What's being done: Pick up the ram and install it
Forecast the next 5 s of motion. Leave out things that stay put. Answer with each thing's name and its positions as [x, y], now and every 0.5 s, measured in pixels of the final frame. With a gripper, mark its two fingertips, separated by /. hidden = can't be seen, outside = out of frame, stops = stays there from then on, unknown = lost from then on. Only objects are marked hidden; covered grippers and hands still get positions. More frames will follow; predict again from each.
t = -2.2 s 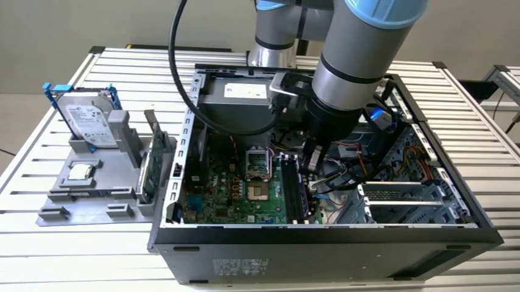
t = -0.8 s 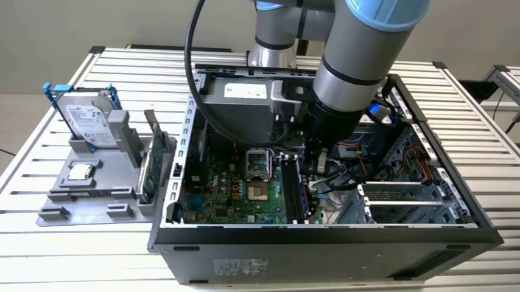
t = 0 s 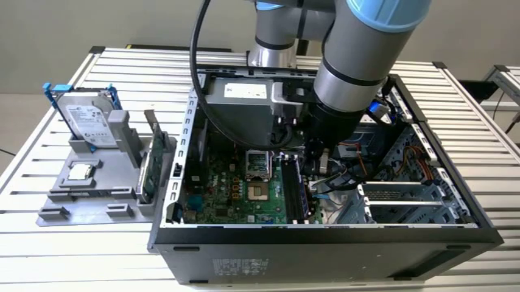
gripper: [306, 171]/[306, 171] [306, 172]/[306, 172] [306, 173]/[306, 173] [305, 174]/[305, 174] [304, 176]/[304, 176] [304, 177]/[304, 177] [303, 179]/[303, 179] stops

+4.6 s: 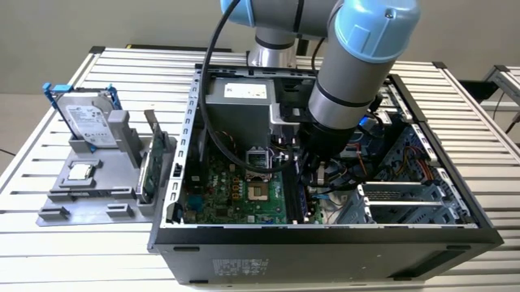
gripper: [302, 182]/[302, 182] [302, 182]/[302, 182] [302, 182]/[302, 182] [304, 178]/[304, 178] [305, 174]/[305, 174] [306, 171]/[306, 171] [307, 170]/[307, 170] [307, 169]/[307, 169] [308, 166]/[308, 166] stops

